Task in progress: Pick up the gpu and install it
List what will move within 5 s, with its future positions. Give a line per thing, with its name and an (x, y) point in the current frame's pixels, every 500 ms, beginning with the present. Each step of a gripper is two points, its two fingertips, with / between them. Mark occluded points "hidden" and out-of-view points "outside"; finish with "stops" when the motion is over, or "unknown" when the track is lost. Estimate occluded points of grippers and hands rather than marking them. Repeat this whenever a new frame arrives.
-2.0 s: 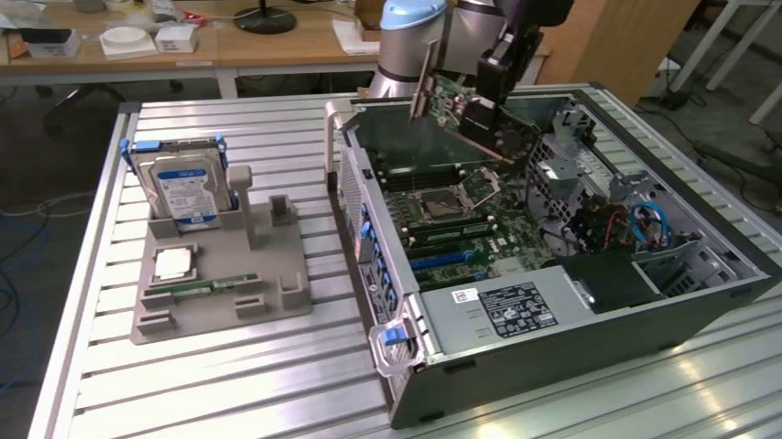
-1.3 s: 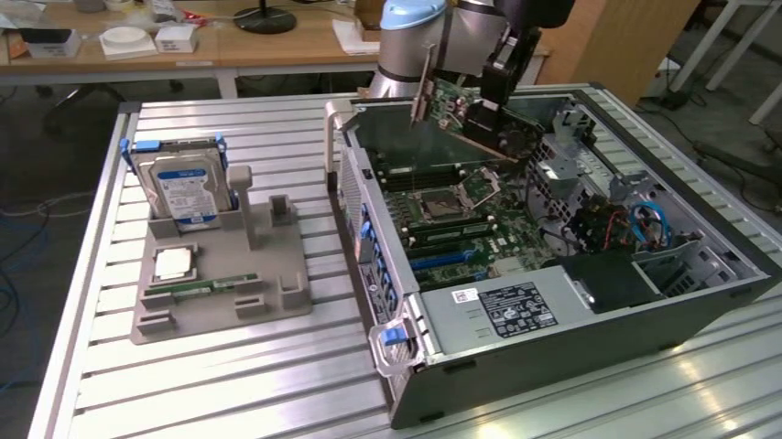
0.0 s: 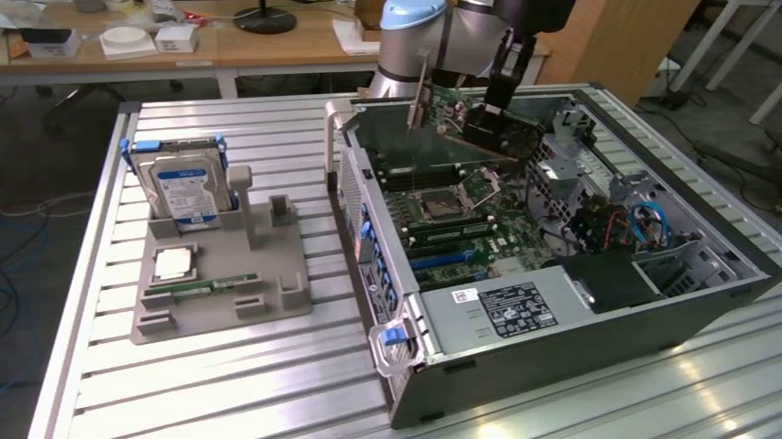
green graphics card: (475, 119) (475, 121) (474, 123) (474, 126) (474, 127) (475, 129) (475, 130) (476, 133) (477, 135) (478, 142) (479, 148)
gripper: (489, 122)/(487, 129) (488, 123)/(487, 130) (488, 124)/(487, 131) (487, 125)/(488, 133) (486, 126)/(488, 134) (487, 127)/(489, 135) (488, 128)/(491, 136) (488, 128)/(493, 136) (490, 129)/(495, 137) (491, 134)/(496, 141) (492, 139)/(497, 147)

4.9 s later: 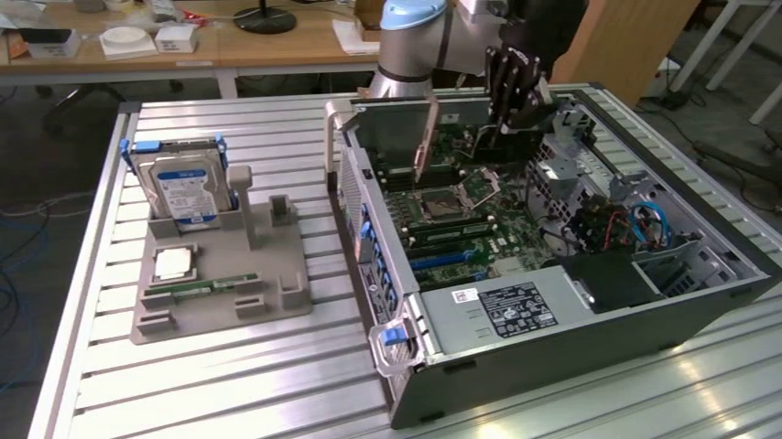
green graphics card: (479, 148) (479, 150) (480, 153) (480, 156) (480, 159) (480, 166) (478, 172) (477, 177) (475, 181) (474, 185) (474, 188)
gripper: (492, 139)/(497, 147) (493, 141)/(498, 149) (493, 144)/(498, 152) (494, 147)/(499, 155) (493, 151)/(498, 159) (492, 157)/(497, 166) (491, 163)/(496, 171) (489, 168)/(494, 177) (488, 172)/(492, 180) (484, 174)/(489, 183) (483, 178)/(488, 186)

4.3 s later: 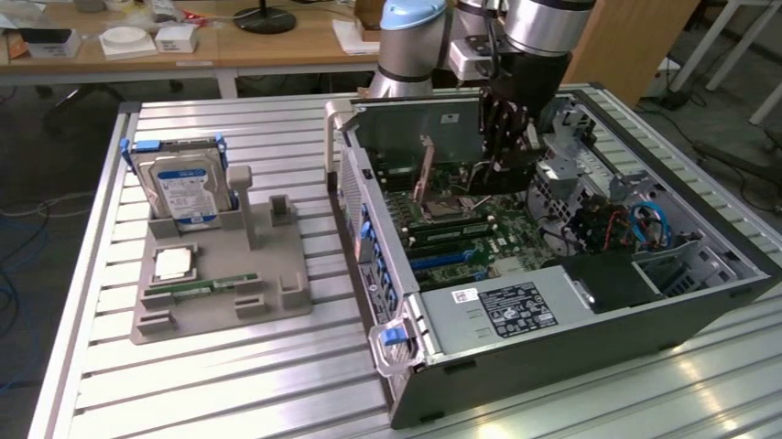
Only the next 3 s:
green graphics card: (474, 183) (474, 187) (474, 191) (474, 195) (474, 199) stops
gripper: (486, 173)/(491, 182) (483, 176)/(487, 184) (485, 181)/(490, 190) (488, 187)/(493, 196) (486, 191)/(491, 200) (483, 194)/(488, 203) (482, 196)/(487, 205)

